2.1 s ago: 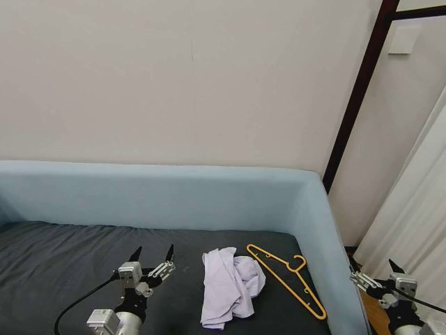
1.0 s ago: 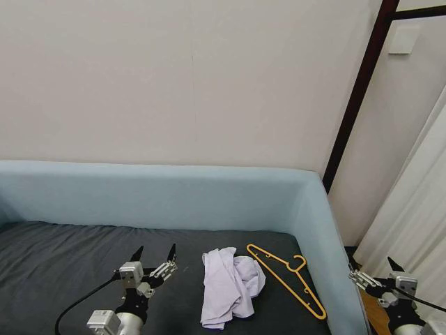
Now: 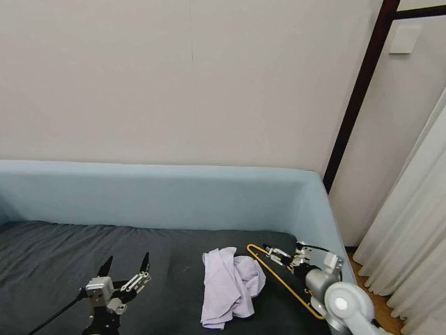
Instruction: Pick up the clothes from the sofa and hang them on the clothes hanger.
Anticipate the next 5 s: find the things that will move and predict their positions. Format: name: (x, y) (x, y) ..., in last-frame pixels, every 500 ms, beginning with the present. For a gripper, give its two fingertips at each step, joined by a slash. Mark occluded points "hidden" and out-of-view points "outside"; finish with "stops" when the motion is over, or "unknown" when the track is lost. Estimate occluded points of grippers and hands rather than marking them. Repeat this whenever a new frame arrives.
lavender shirt: (230, 286) (230, 286) (230, 286) (230, 286) (231, 285) (245, 273) (252, 259) (286, 209) (297, 211) (259, 280) (252, 288)
robot's left gripper: (113, 258)/(146, 254) (100, 263)/(135, 257) (95, 265)/(131, 259) (97, 267)/(133, 260) (99, 266)/(134, 259) (101, 263)/(136, 256) (98, 262)/(133, 255) (100, 260)/(135, 253) (103, 259)/(136, 252) (94, 262)/(129, 254) (91, 267)/(127, 259)
robot's right gripper: (286, 253)/(268, 244) (273, 277)/(256, 266) (267, 280)/(255, 274) (262, 279)/(260, 278) (264, 269)/(264, 269) (270, 214)/(270, 214) (272, 200)/(272, 200) (310, 123)/(310, 123) (308, 110)/(308, 110) (248, 211)/(248, 211) (225, 230)/(224, 230)

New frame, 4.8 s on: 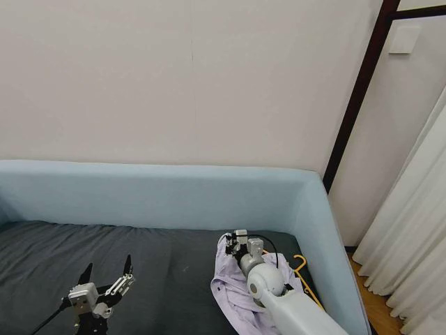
lavender shirt: (253, 288) (252, 288) (254, 289) (254, 289) (254, 289) (254, 289) (255, 289) (255, 277) (261, 262) (272, 273) (272, 286)
robot's right gripper: (228, 237)/(228, 237) (232, 219)/(225, 219) (262, 270)/(242, 277) (264, 277)/(243, 288) (266, 279)/(247, 289) (258, 280)/(244, 287) (250, 284)/(247, 285) (250, 262)/(250, 262) (273, 197)/(273, 197) (273, 258)/(273, 258) (255, 279)/(253, 280)

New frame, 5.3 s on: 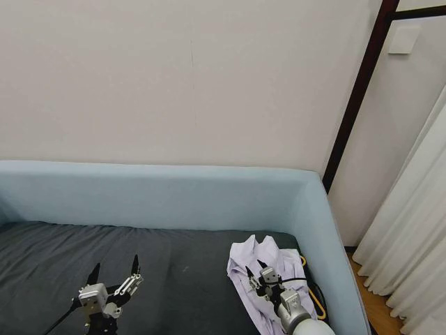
robot's left gripper: (99, 266)/(134, 257) (98, 266)/(133, 257) (98, 268)/(132, 259) (120, 271)/(150, 265) (124, 270)/(154, 266) (119, 269)/(150, 264) (121, 270)/(151, 265) (120, 270)/(151, 265) stops
robot's right gripper: (257, 262)/(247, 267) (263, 274)/(243, 286) (257, 277)/(235, 282) (264, 268)/(241, 279) (266, 267)/(245, 278) (263, 267)/(251, 272) (282, 265)/(262, 275) (283, 275)/(267, 286) (277, 277)/(263, 290) (278, 280)/(267, 289) (272, 280)/(271, 281)

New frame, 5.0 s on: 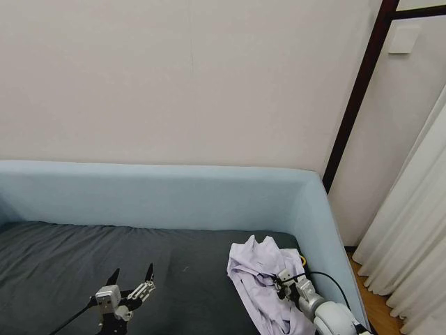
lavender shirt: (272, 285) (263, 248) (253, 210) (260, 250) (268, 287) stops
robot's right gripper: (272, 280)/(271, 281) (254, 225)/(254, 225) (265, 141)/(265, 141) (262, 207)/(262, 207) (265, 271)/(265, 271) (280, 252)/(271, 251) (298, 243)/(277, 237) (292, 257)/(268, 261) (279, 267)/(265, 290) (273, 267)/(269, 292) (266, 258)/(258, 275)

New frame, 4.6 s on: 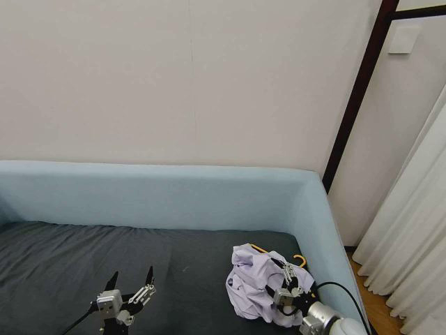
lavender shirt: (268, 287) (268, 287) (268, 287) (268, 287) (260, 276) (253, 261) (250, 245) (249, 235) stops
robot's left gripper: (118, 274)/(149, 268) (119, 274)/(151, 269) (118, 275)/(150, 269) (118, 276)/(150, 270) (122, 277)/(153, 271) (139, 253)/(166, 254) (176, 256)/(198, 272) (202, 259)/(222, 278) (213, 252)/(233, 266) (230, 254)/(240, 261) (228, 259)/(238, 268)
robot's right gripper: (273, 260)/(266, 283) (266, 259)/(258, 274) (264, 266)/(259, 281) (258, 268)/(256, 271) (250, 245)/(250, 245) (249, 166)/(249, 166) (249, 143)/(249, 143) (251, 143)/(251, 143) (253, 140)/(253, 140) (255, 141)/(255, 141) (256, 143)/(256, 143)

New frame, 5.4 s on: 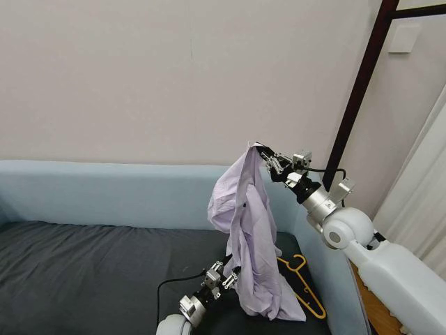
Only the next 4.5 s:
lavender shirt: (251, 236) (252, 237) (249, 231) (209, 206) (196, 249) (206, 286) (197, 287) (192, 288) stops
robot's left gripper: (232, 256)/(242, 263) (228, 257)/(228, 257) (190, 217)/(190, 217) (132, 116)/(132, 116) (145, 178)/(145, 178) (164, 221)/(164, 221) (152, 220)/(152, 220) (144, 220)/(144, 220) (142, 216)/(142, 216) (144, 214)/(144, 214)
robot's right gripper: (258, 144)/(258, 145) (262, 146)/(262, 146) (279, 136)/(278, 136) (298, 98)/(297, 98) (274, 191)/(274, 191) (265, 252)/(265, 252) (297, 275)/(286, 279) (305, 272)/(287, 280) (306, 271)/(288, 276) (308, 274)/(294, 277)

